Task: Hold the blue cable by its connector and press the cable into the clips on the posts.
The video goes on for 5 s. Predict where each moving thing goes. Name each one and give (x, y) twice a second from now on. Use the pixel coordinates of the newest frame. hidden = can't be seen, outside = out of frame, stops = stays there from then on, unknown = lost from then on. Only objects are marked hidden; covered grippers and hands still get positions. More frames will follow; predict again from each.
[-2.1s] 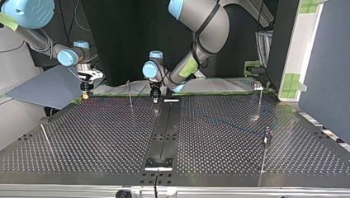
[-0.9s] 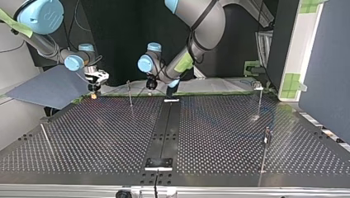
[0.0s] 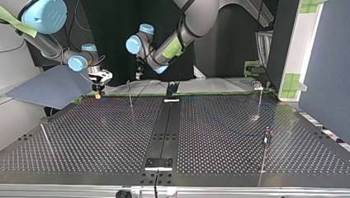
robot's left gripper: (140, 76) (131, 77) (133, 75) (133, 74) (136, 73) (137, 72) (130, 68) (119, 56) (106, 44) (118, 60) (136, 74)

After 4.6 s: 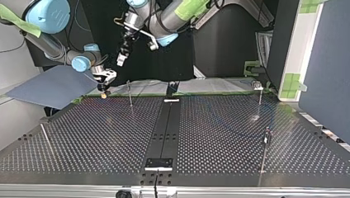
blue cable: (195, 98) (196, 98) (196, 98) (196, 98) (194, 99) (191, 102) stops
robot's left gripper: (120, 63) (142, 77) (158, 77) (165, 66) (172, 54) (182, 42) (192, 28) stops
robot's right gripper: (107, 94) (107, 94) (108, 94) (108, 94) (105, 96) (95, 101) stops

